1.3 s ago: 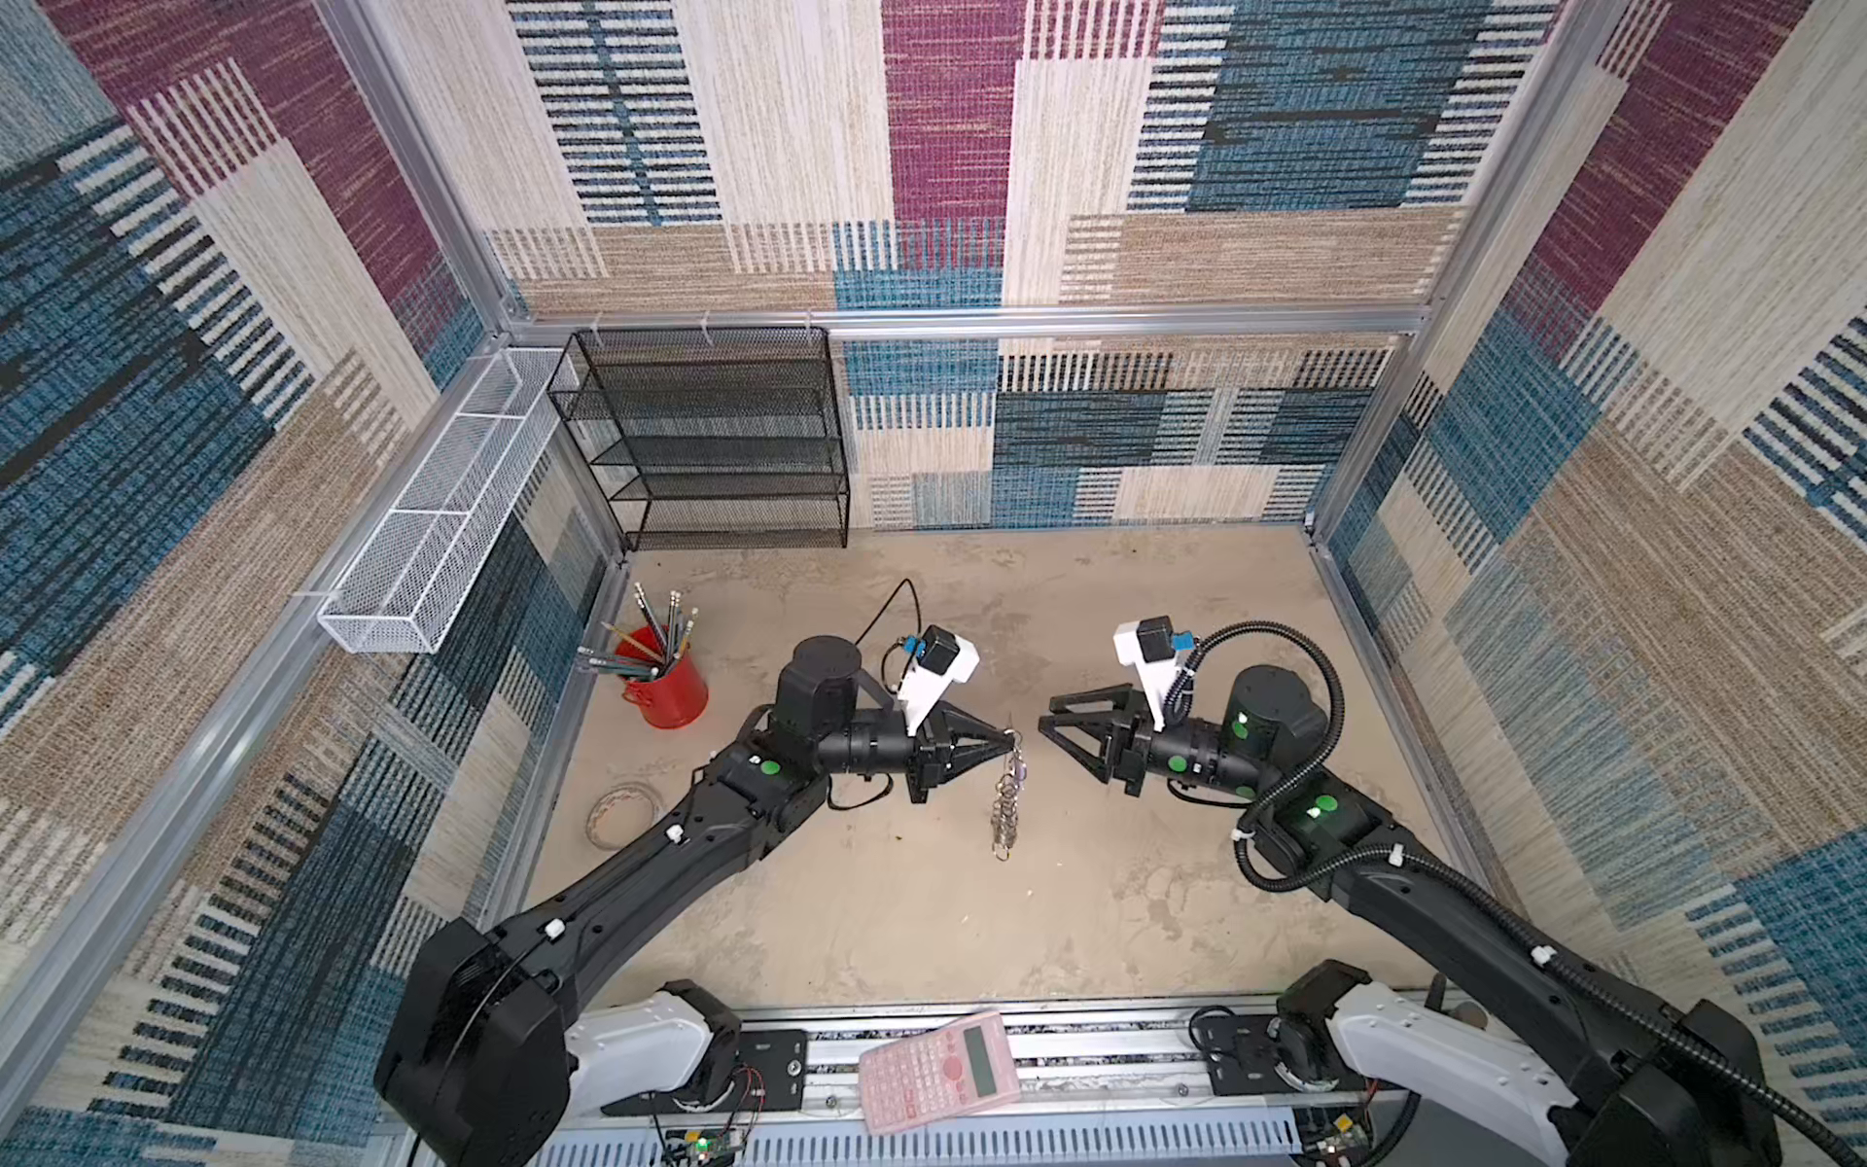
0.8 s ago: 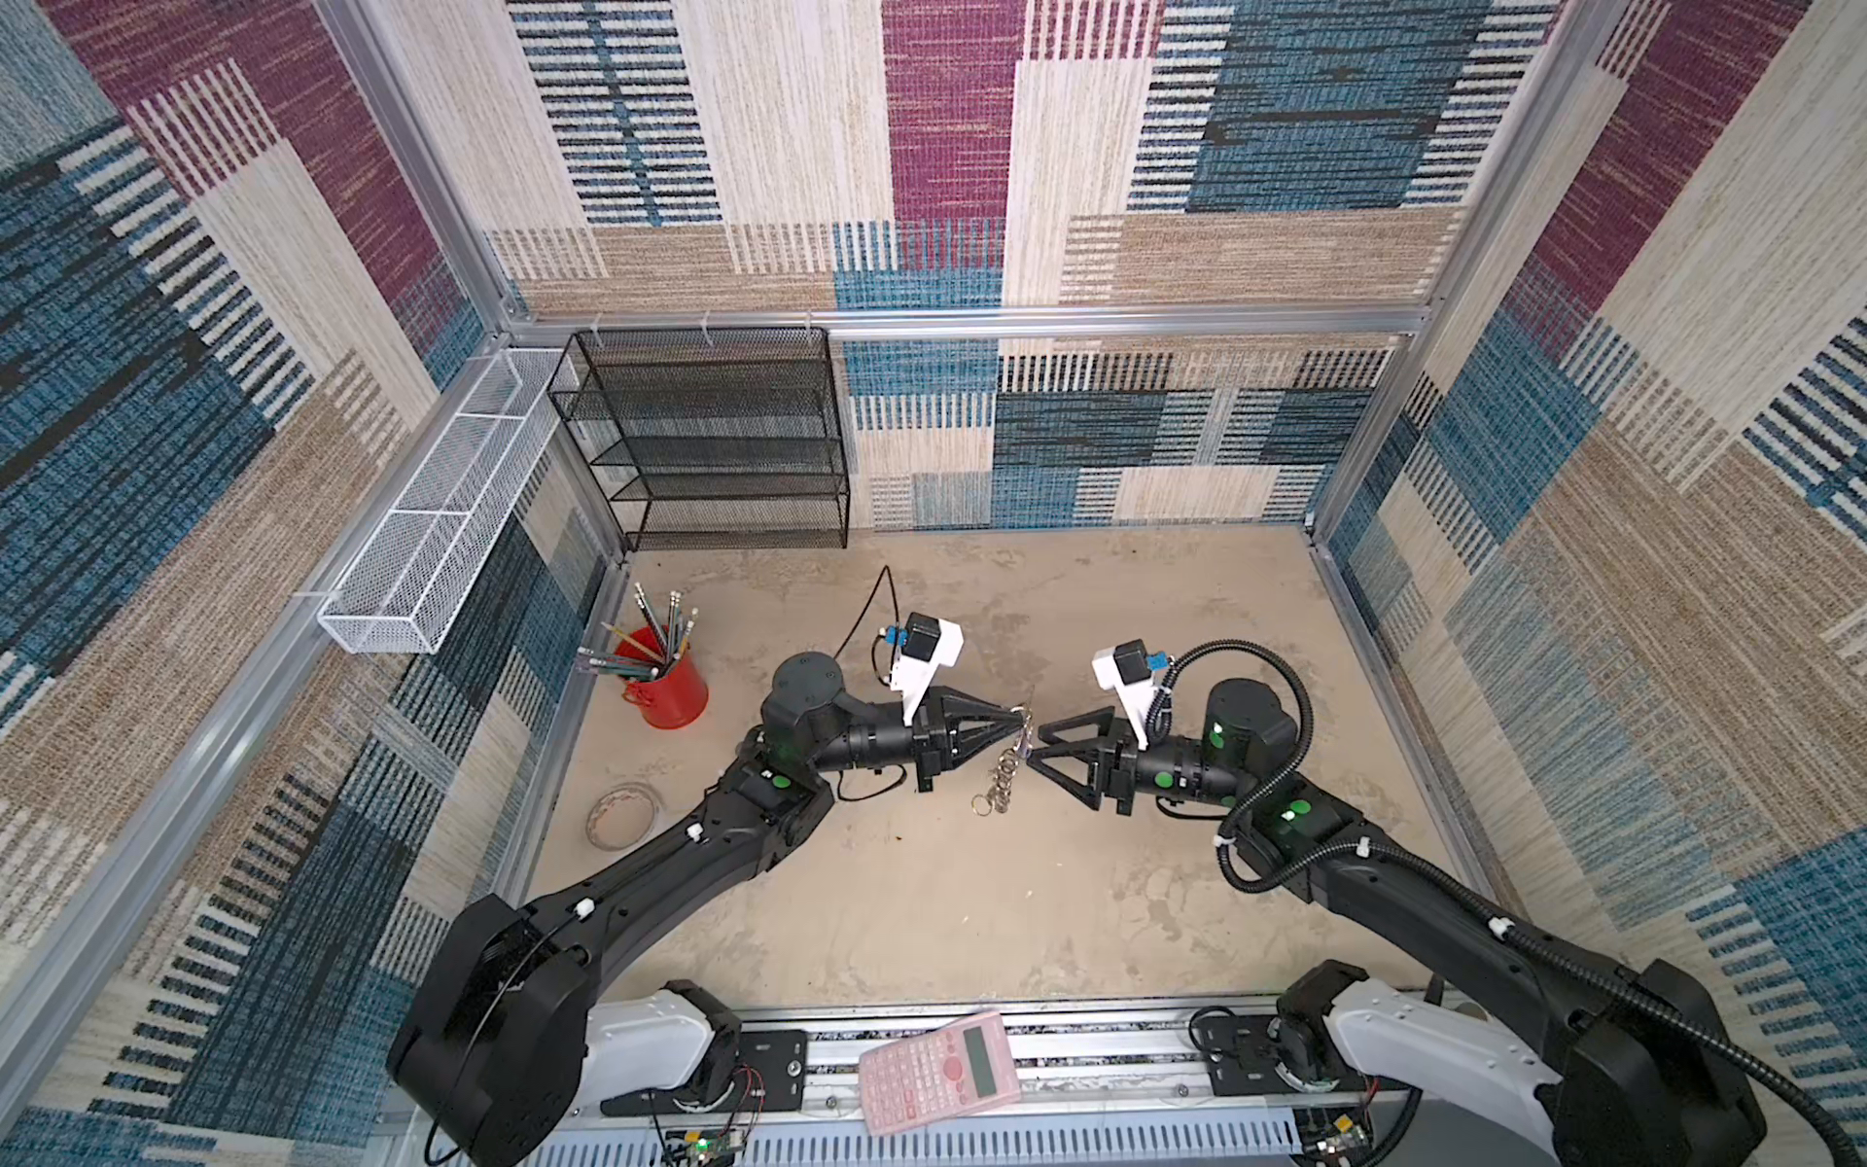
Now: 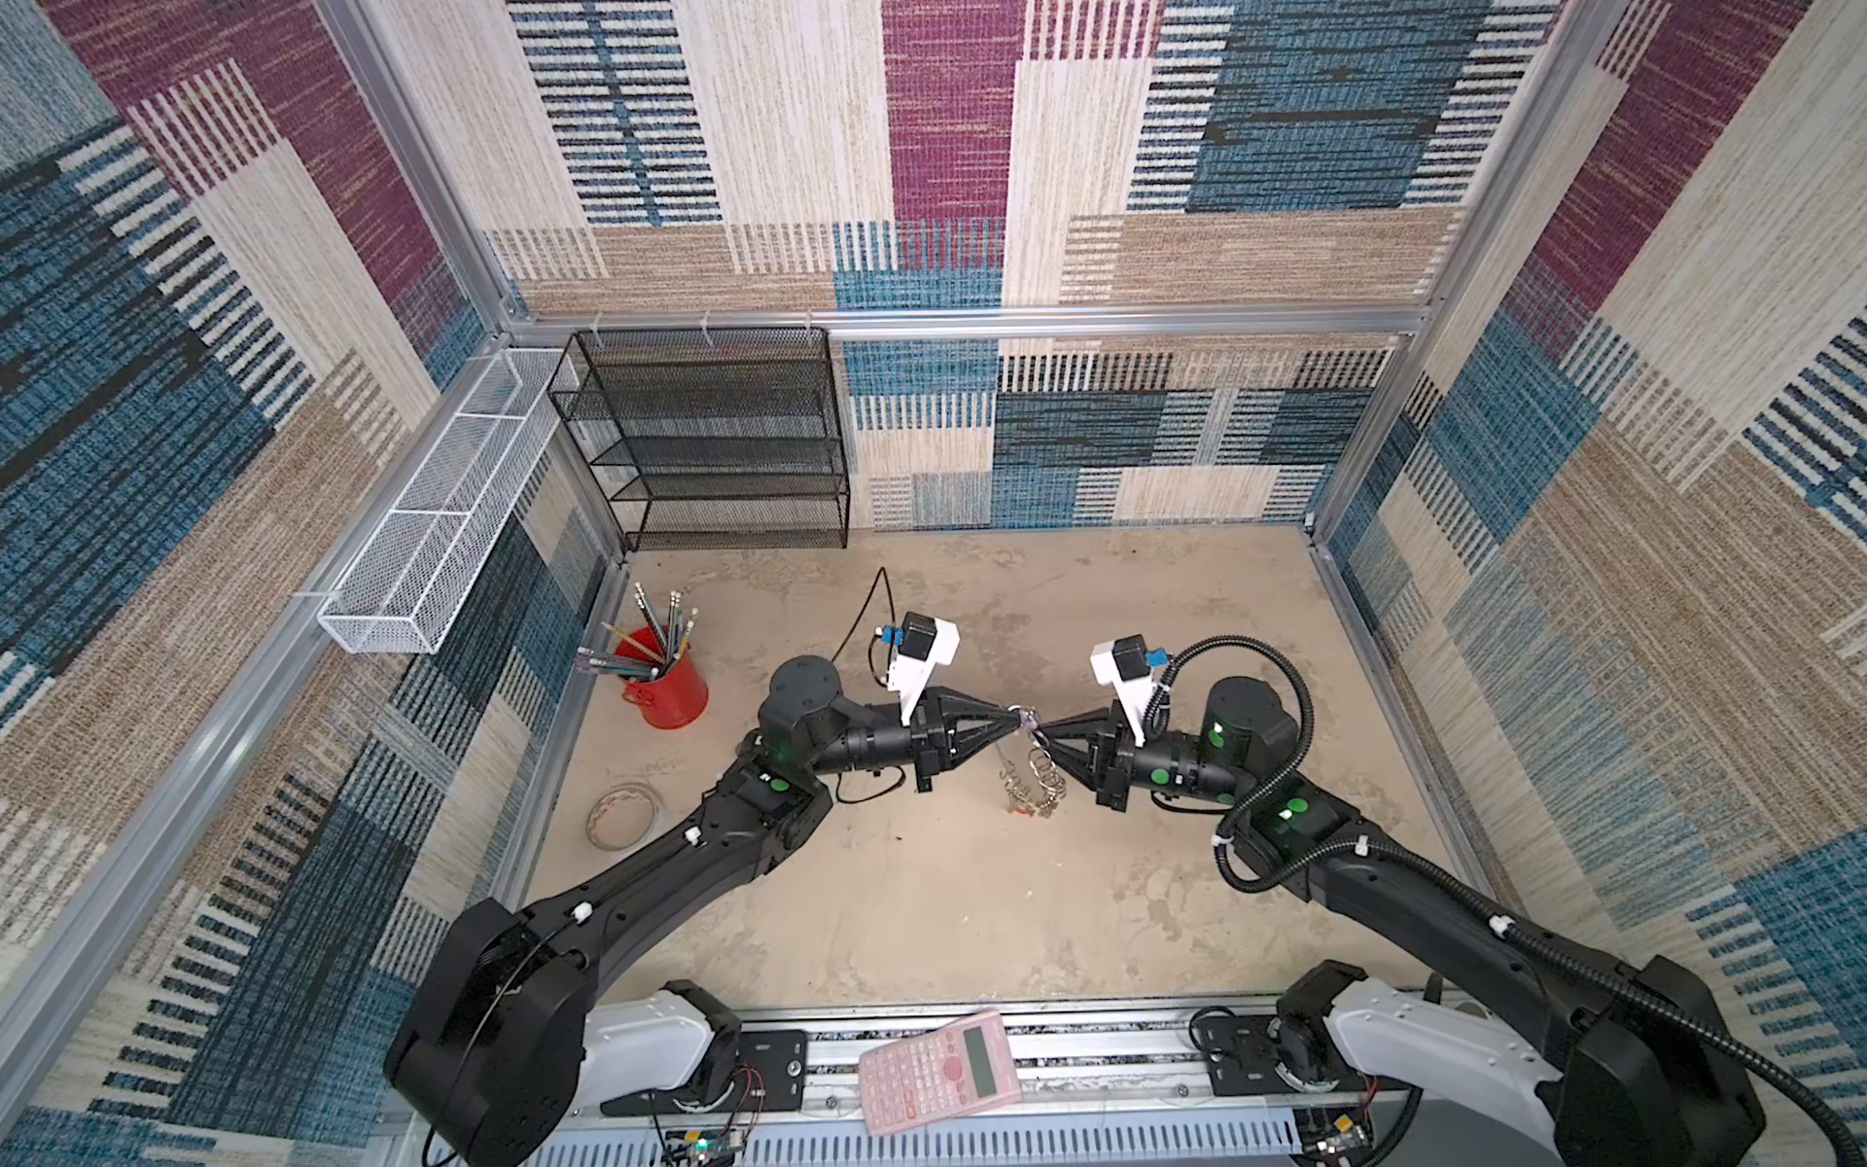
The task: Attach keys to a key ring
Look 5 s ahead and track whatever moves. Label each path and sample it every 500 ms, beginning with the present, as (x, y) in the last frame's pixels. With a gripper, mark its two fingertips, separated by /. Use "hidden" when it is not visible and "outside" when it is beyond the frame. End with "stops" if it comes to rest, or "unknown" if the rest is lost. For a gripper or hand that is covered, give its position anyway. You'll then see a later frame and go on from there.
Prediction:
large flat metal key ring: (1030, 764) (1006, 764) (999, 755) (988, 749) (999, 748) (1052, 740) (1021, 731) (925, 753) (895, 756) stops
key with purple tag: (1030, 721) (1026, 717) (1019, 716) (1012, 720) (1012, 727) (1071, 714) (1049, 716) (976, 727) (955, 727) stops
left gripper: (1021, 715)/(1021, 721) (1009, 710)/(1009, 715) (995, 706)/(995, 712) (989, 705)/(989, 711) (997, 701)/(997, 707) (1060, 683)/(1060, 689) (1044, 696)/(1044, 701) (980, 717)/(980, 722) (963, 683)/(940, 722) (862, 676)/(868, 735) (807, 670)/(815, 724)
right gripper: (1036, 726)/(1036, 732) (1036, 724)/(1036, 733) (1037, 719)/(1037, 728) (1046, 711)/(1052, 729) (1063, 693)/(1086, 736) (1095, 675)/(1117, 734) (1114, 673)/(1130, 737) (1108, 683)/(1127, 745) (1101, 683)/(1124, 747) (1142, 659)/(1142, 726) (1173, 642)/(1160, 711)

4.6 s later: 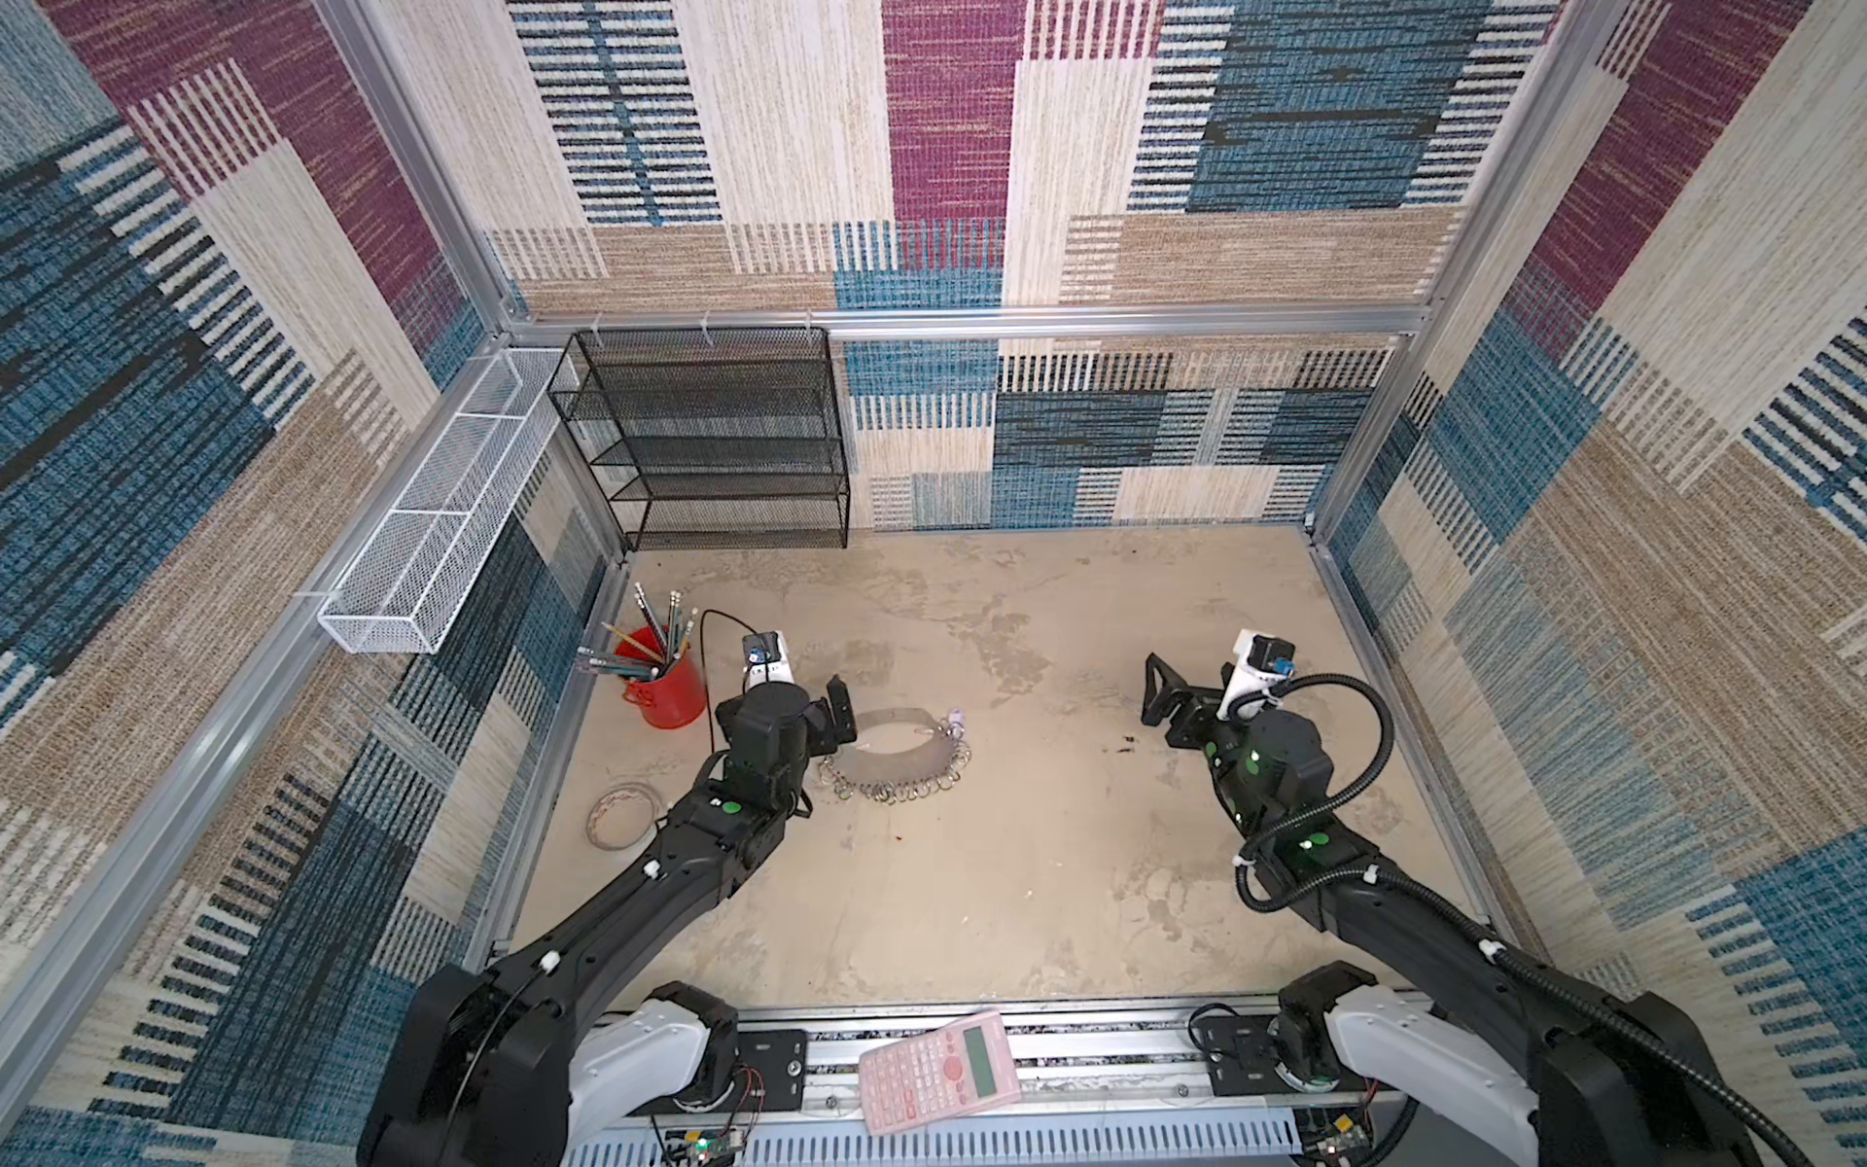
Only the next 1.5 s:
left gripper: (837, 677)/(852, 738) (799, 668)/(805, 721) (796, 694)/(805, 753) (758, 691)/(779, 761)
right gripper: (1152, 654)/(1147, 721) (1178, 639)/(1164, 709) (1237, 642)/(1211, 700) (1254, 671)/(1228, 724)

